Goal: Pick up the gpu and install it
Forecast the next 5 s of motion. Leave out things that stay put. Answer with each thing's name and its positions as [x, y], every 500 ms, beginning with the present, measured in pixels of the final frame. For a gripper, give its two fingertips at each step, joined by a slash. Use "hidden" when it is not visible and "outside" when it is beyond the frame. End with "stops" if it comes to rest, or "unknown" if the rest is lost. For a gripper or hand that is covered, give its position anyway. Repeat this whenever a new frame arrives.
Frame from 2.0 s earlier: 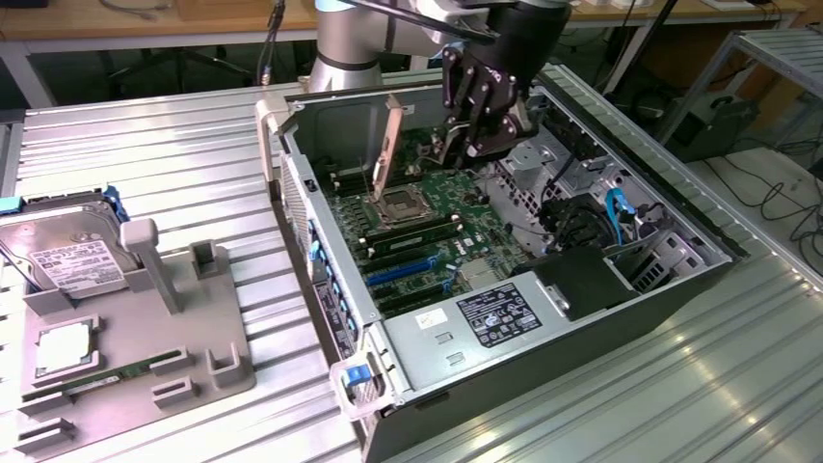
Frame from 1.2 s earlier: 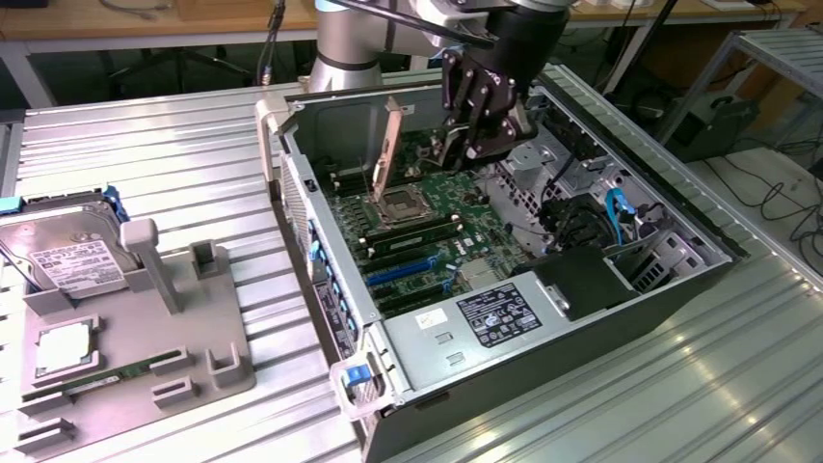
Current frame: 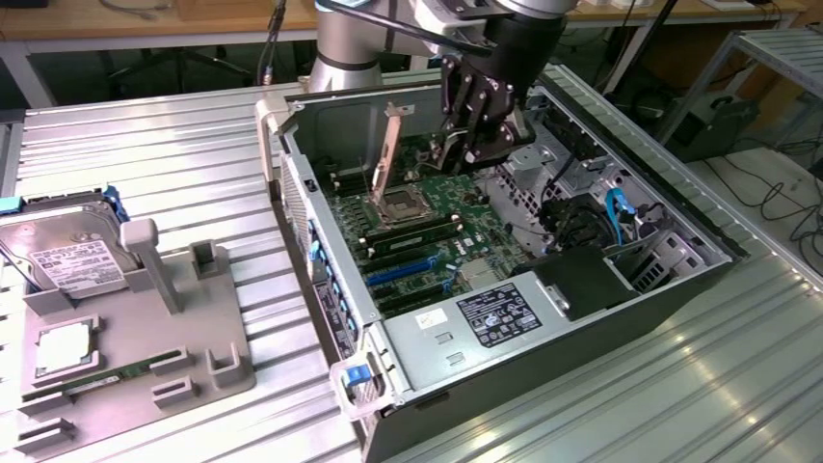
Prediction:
green graphics card: [447, 152] [447, 153] [447, 156] [447, 162] [448, 164] [449, 166] [450, 169] [450, 171] stops
gripper: [454, 159]/[462, 171] [454, 160]/[462, 172] [453, 164]/[461, 175] [453, 167]/[461, 179] [454, 171]/[462, 182] [455, 174]/[463, 185] [455, 176]/[463, 188] [455, 177]/[463, 189] [456, 179]/[463, 191] stops

